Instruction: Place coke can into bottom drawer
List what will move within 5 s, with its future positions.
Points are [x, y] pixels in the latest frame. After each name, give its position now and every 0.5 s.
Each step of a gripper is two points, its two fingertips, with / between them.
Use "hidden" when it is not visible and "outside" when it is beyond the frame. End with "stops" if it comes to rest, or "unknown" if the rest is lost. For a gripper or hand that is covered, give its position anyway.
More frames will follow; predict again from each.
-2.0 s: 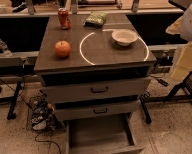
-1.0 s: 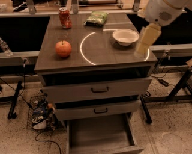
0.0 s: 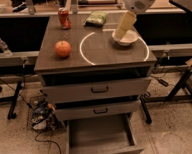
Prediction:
robot gripper with yellow fingers: [117, 39]/[121, 5] [109, 35]/[115, 4] [91, 27]/[100, 2] [79, 24]/[85, 1] [70, 22]/[74, 1] [63, 21]/[69, 0] [58, 23]/[69, 0] [55, 24]/[69, 0] [53, 25]/[69, 0] [50, 25]/[69, 0] [50, 23]/[68, 0]

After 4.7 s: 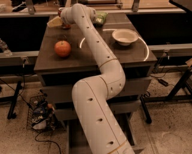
red coke can: [64, 19] [64, 19] [65, 18] [65, 15] [63, 12] [67, 7] hidden hidden hidden hidden hidden
robot gripper with yellow fingers: [48, 25]/[68, 0] [52, 22]/[68, 0] [57, 18]/[68, 3] [60, 14]/[67, 6] [58, 11]/[65, 6] [62, 5]/[69, 1] outside outside outside outside outside

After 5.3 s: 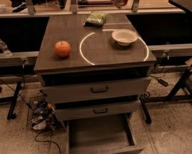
red coke can: [120, 1] [144, 12] [151, 25] [153, 41] [152, 63] [151, 84] [147, 105] [140, 110] [132, 115] [121, 122] [114, 125]
robot gripper with yellow fingers: outside [143, 11]/[153, 5] [149, 28]/[159, 14] [152, 44]/[160, 27] [152, 66]/[156, 48] [152, 89]/[153, 70] [147, 110]/[147, 93] [140, 115]/[141, 99] [132, 121]/[134, 105] [121, 126]/[122, 112] [114, 129]/[115, 116]

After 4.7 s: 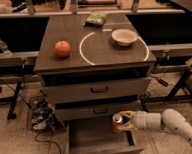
red coke can: [118, 123] [112, 126] [107, 128] [101, 129] [97, 130] [95, 130] [92, 130] [91, 129] stops
robot gripper with yellow fingers: [117, 128]/[119, 113] [112, 130]/[113, 117] [106, 132]/[108, 119] [100, 133]/[103, 121] [96, 134]/[99, 122] [94, 134]/[97, 123] [91, 134]/[95, 123] [89, 133]/[93, 123] [89, 133]/[93, 123] [91, 140]/[98, 120] [98, 142]/[106, 118]

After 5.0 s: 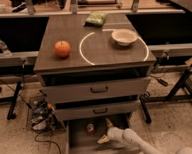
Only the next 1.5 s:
robot gripper with yellow fingers: [98, 142]/[106, 118] [108, 135]/[114, 121] [118, 126]/[122, 120] [125, 119]/[127, 117]

